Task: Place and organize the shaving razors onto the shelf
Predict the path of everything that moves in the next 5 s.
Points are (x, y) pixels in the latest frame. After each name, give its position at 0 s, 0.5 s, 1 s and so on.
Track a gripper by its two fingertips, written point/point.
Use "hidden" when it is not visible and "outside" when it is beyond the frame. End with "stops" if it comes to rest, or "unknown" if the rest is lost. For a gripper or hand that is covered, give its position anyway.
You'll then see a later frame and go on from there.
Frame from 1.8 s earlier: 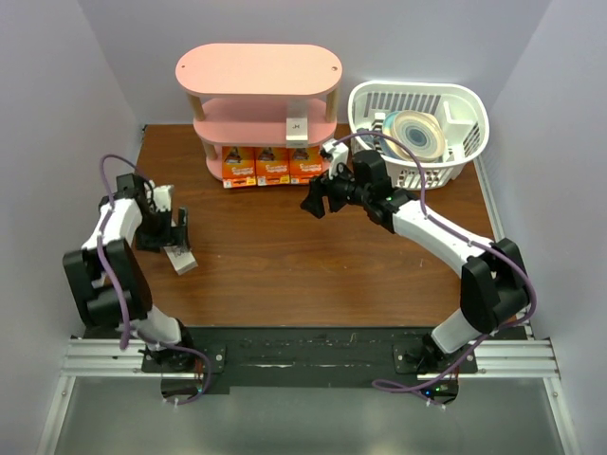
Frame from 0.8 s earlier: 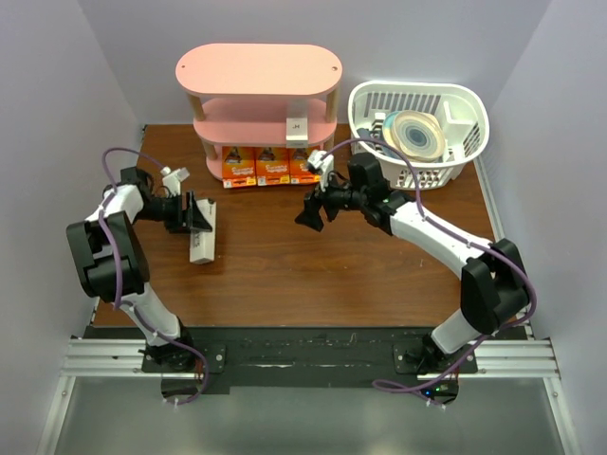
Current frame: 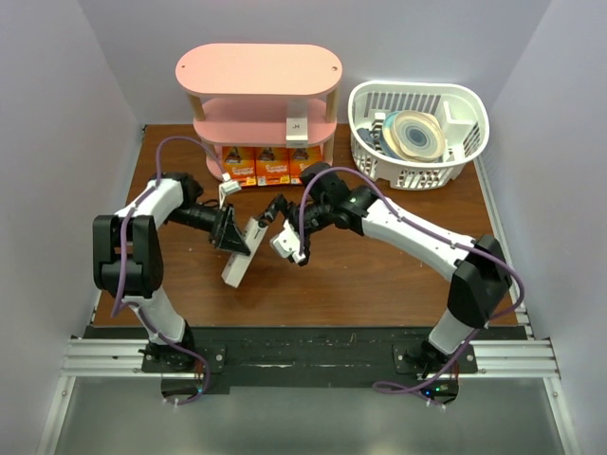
grey razor box: (245, 252) (252, 260) (253, 265) (259, 269) (276, 270) (283, 266) (285, 264) (285, 264) (285, 264) (285, 235) (251, 163)
robot's left gripper: (249, 246)/(251, 251) (258, 250)/(258, 256) (261, 252)/(262, 258) (261, 251)/(263, 258) (239, 222)/(255, 240) (237, 231)/(248, 260) (251, 247)/(252, 279) (265, 248)/(265, 277) (270, 253)/(270, 274) (267, 248)/(270, 265) (223, 173)/(241, 181)
robot's right gripper: (277, 248)/(257, 220) (270, 255)/(248, 231) (270, 254)/(249, 236) (274, 254)/(265, 248) (297, 266)/(292, 257) (308, 271)/(306, 261) (323, 262)/(326, 242) (326, 255)/(336, 232) (325, 251)/(337, 228) (330, 245)/(345, 223) (331, 228)/(350, 208)

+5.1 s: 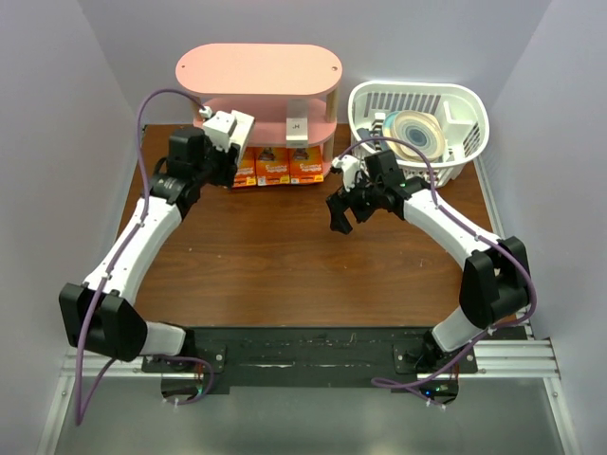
grey razor box: (237, 139) (234, 122) (235, 118) stops
robot's left gripper: (216, 161)/(235, 168) (217, 145)/(236, 148) (222, 139)/(241, 141) (224, 134)/(242, 136) (222, 131)/(244, 133) (215, 125)/(242, 127) (212, 146)/(245, 157) (220, 137)/(251, 150) (215, 127)/(245, 133) (218, 128)/(244, 131) (216, 130)/(236, 129)
robot's right gripper: (331, 227)/(351, 208) (332, 230)/(352, 211) (335, 236)/(354, 217) stops

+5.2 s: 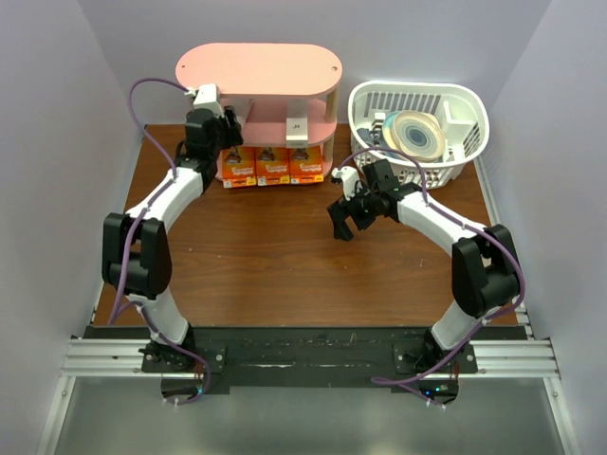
robot's left gripper: (219, 128)/(239, 126) (222, 131)/(242, 128) (218, 130)/(242, 126) (215, 135)/(248, 132) (196, 160)/(203, 161) (174, 172)/(174, 172) (168, 176)/(168, 176) (169, 180)/(169, 180) (172, 181)/(172, 181) stops
robot's right gripper: (335, 236)/(354, 218) (335, 236)/(355, 218) (336, 238)/(355, 221) (327, 222)/(344, 204) (306, 162)/(306, 162) (298, 153)/(298, 153) (297, 145)/(297, 145) (292, 147)/(292, 147) (293, 139)/(293, 139) (296, 138)/(296, 138) (298, 148)/(300, 146)

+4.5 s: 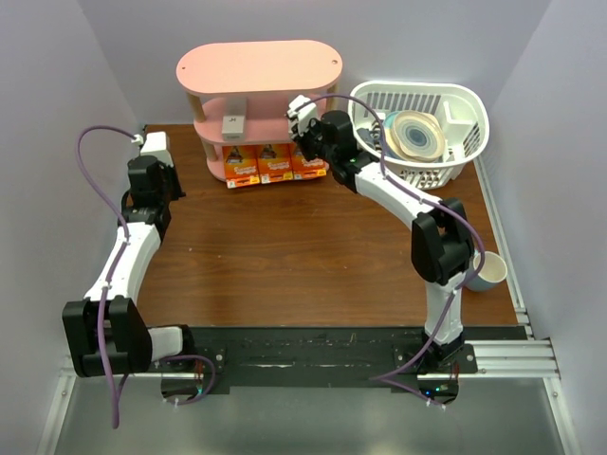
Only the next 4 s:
robot's left gripper: (173, 180)/(173, 180) (175, 181)/(175, 181) (183, 187)/(213, 188) (186, 191)/(217, 194) (240, 150)/(267, 164) (279, 130)/(299, 138) (283, 129)/(305, 138) (288, 132)/(310, 141) (282, 134)/(307, 143)
robot's right gripper: (296, 139)/(296, 139) (298, 148)/(300, 146) (321, 171)/(348, 157) (342, 189)/(374, 178) (324, 178)/(351, 168) (336, 141)/(342, 140) (326, 129)/(331, 129) (319, 118)/(324, 118) (315, 124)/(322, 124)

